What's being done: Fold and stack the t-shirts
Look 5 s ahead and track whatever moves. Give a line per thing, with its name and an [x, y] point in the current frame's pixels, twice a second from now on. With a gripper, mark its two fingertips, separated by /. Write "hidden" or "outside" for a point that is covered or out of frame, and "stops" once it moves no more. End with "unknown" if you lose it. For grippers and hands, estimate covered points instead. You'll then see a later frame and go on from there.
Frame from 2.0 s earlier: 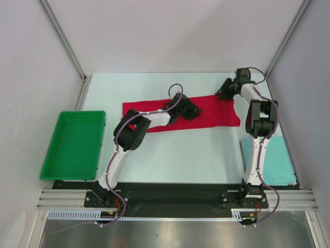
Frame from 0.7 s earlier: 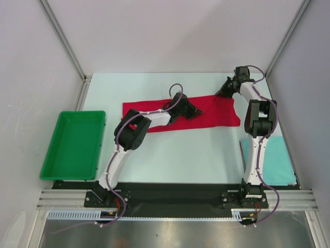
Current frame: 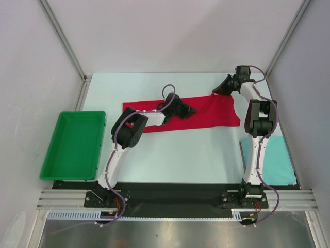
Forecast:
robot's left gripper: [197, 111]/[197, 111] [195, 112]/[195, 112] [197, 111]/[197, 111] [198, 113]/[198, 113] [197, 119]/[197, 119] [195, 123]/[197, 121] [199, 112]/[201, 110] [198, 118]/[199, 116] [180, 114]/[188, 111] [140, 139]/[149, 135] [126, 140]/[134, 133]
robot's right gripper: [214, 92]/[214, 92] [214, 90]/[214, 90] [218, 95]/[218, 95] [221, 96]/[221, 96] [223, 105]/[223, 105] [225, 108]/[228, 111] [218, 101]/[220, 103] [214, 106]/[214, 106] [225, 94]/[230, 100] [223, 121]/[229, 130] [225, 123]/[230, 132]

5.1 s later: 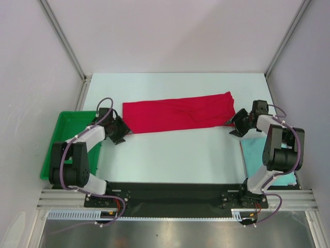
red t-shirt: [182, 114] [182, 114] [182, 111] [189, 106] [189, 106] [189, 106] [187, 107] [187, 107] [188, 109] [190, 120] [192, 124]
robot's left gripper: [125, 140]/[132, 133] [126, 136]/[133, 130] [129, 136]/[137, 131] [145, 135]/[156, 134] [149, 129]/[158, 131] [138, 120]/[148, 119] [126, 128]/[136, 125] [128, 130]/[139, 128] [127, 130]/[138, 129] [137, 130]/[151, 131] [146, 155]/[157, 155]
robot's right gripper: [225, 124]/[230, 132] [226, 121]/[230, 128] [231, 110]/[231, 110] [233, 89]/[238, 95] [226, 102]/[233, 110] [173, 127]/[180, 134] [151, 141]/[157, 147] [149, 139]/[153, 145] [153, 143]/[153, 143] [181, 171]/[181, 171] [199, 165]/[210, 170]

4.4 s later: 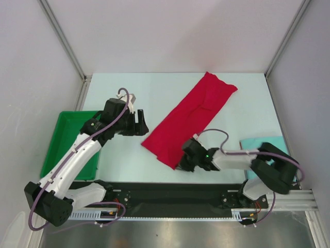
red t-shirt: [190, 120] [192, 123] [193, 127] [193, 127] [190, 130] stops
robot's left gripper: [134, 130]/[148, 130] [146, 152]/[157, 152] [149, 157]/[156, 157] [155, 159]/[155, 159] [153, 164]/[153, 164] [155, 167]/[155, 167] [166, 172]/[166, 172] [161, 174]/[167, 172] [158, 174]/[166, 174] [160, 173]/[164, 172] [162, 173]/[164, 173]
robot's right gripper: [176, 167]/[176, 167] [197, 169]/[207, 173] [215, 132]/[222, 139] [226, 95]/[232, 103] [225, 89]/[228, 94] [214, 81]/[214, 81] [210, 76]/[212, 79] [224, 100]/[233, 108] [208, 160]/[215, 164] [205, 174]/[211, 178] [202, 174]/[207, 177]

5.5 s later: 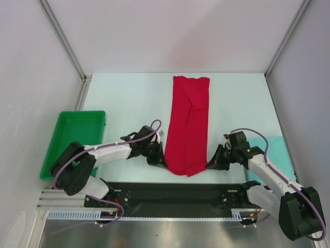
red t-shirt: [189, 126] [189, 112] [190, 111] stops
robot's left gripper: [167, 166]/[167, 166] [177, 121]/[177, 121] [176, 113]/[176, 113] [177, 112]/[177, 112] [174, 109]/[174, 109] [167, 103]/[173, 100] [180, 116]/[183, 115] [174, 133]/[177, 132] [177, 123]/[181, 122] [186, 111]/[189, 109] [179, 101]/[182, 98]
robot's right gripper: [206, 167]/[206, 167] [207, 129]/[207, 129] [207, 114]/[207, 114] [211, 113]/[211, 113] [210, 110]/[210, 110] [211, 100]/[214, 104] [201, 117]/[204, 119] [206, 138]/[206, 138] [204, 123]/[206, 125] [198, 106]/[198, 107] [211, 97]/[211, 98]

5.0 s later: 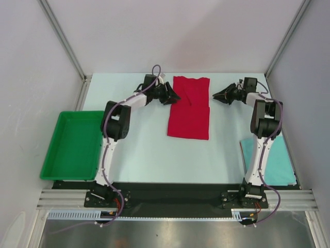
red t-shirt: [190, 109] [190, 109] [190, 109] [190, 109] [190, 109] [190, 109] [190, 109] [190, 119] [188, 131] [188, 125] [187, 115]
robot's left gripper: [177, 102]/[181, 99] [161, 128]/[168, 122] [167, 135]/[172, 130] [166, 138]/[171, 133] [167, 136]/[170, 132] [167, 135]/[170, 131] [169, 133]/[169, 133] [168, 147]/[168, 147] [168, 160]/[168, 160] [170, 137]/[170, 137] [171, 102]/[171, 102]
robot's right gripper: [213, 96]/[213, 98] [207, 120]/[213, 130] [207, 139]/[211, 146] [207, 136]/[209, 142] [207, 136]/[208, 140] [206, 136]/[207, 140] [207, 139]/[207, 139] [210, 151]/[210, 151] [209, 163]/[209, 163] [208, 142]/[208, 142] [203, 104]/[203, 104]

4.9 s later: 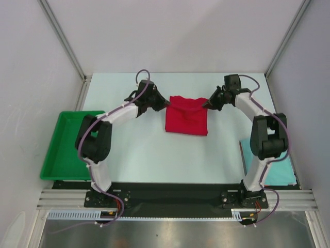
red t-shirt: [187, 116] [189, 111] [188, 110] [188, 107] stops
robot's left gripper: [170, 104]/[170, 104] [175, 93]/[175, 93] [174, 93]/[174, 93] [168, 89]/[171, 86] [173, 89]/[175, 87] [183, 97]/[184, 95] [174, 87]/[174, 85] [170, 82]/[173, 79] [184, 118]/[185, 116] [174, 117]/[178, 115] [175, 137]/[181, 133]
robot's right gripper: [203, 106]/[203, 106] [209, 97]/[209, 97] [208, 96]/[208, 96] [211, 86]/[213, 89] [210, 87]/[212, 90] [194, 99]/[194, 99] [204, 88]/[204, 88] [217, 84]/[218, 88] [196, 118]/[196, 118] [210, 115]/[210, 116] [209, 119]/[217, 126]

